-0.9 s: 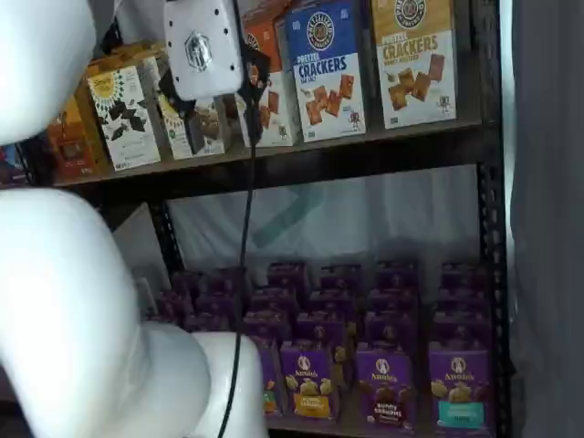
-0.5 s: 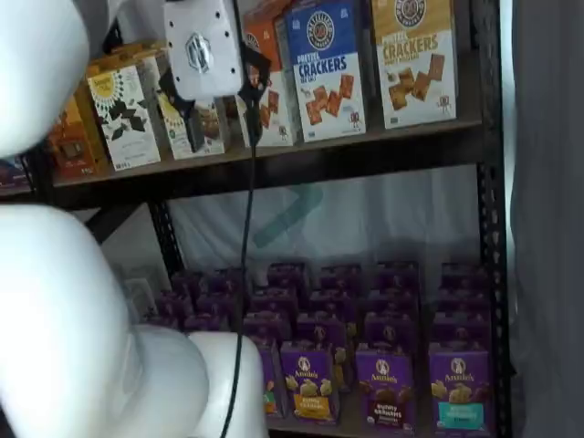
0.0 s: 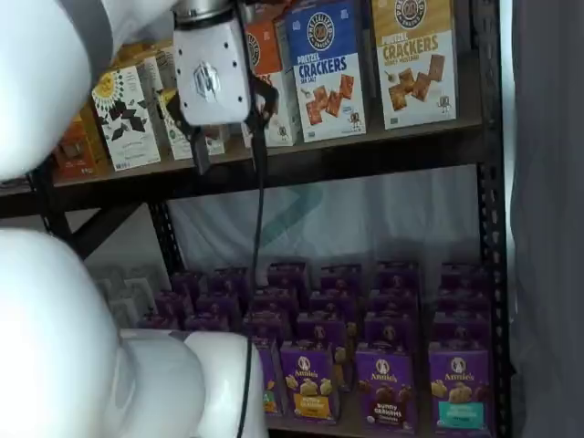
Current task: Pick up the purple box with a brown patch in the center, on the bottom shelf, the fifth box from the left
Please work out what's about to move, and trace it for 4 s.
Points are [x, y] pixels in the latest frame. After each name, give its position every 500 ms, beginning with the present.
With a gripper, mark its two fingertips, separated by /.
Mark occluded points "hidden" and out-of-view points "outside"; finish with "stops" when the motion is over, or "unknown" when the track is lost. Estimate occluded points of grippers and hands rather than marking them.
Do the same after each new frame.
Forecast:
gripper: [205, 164]/[258, 162] [219, 208]/[270, 209] [236, 249]/[284, 250] [254, 292]/[299, 293] [274, 344]/[318, 345] [287, 383]/[329, 385] [294, 403]/[335, 406] [302, 409]/[342, 411] [307, 399]/[346, 401]

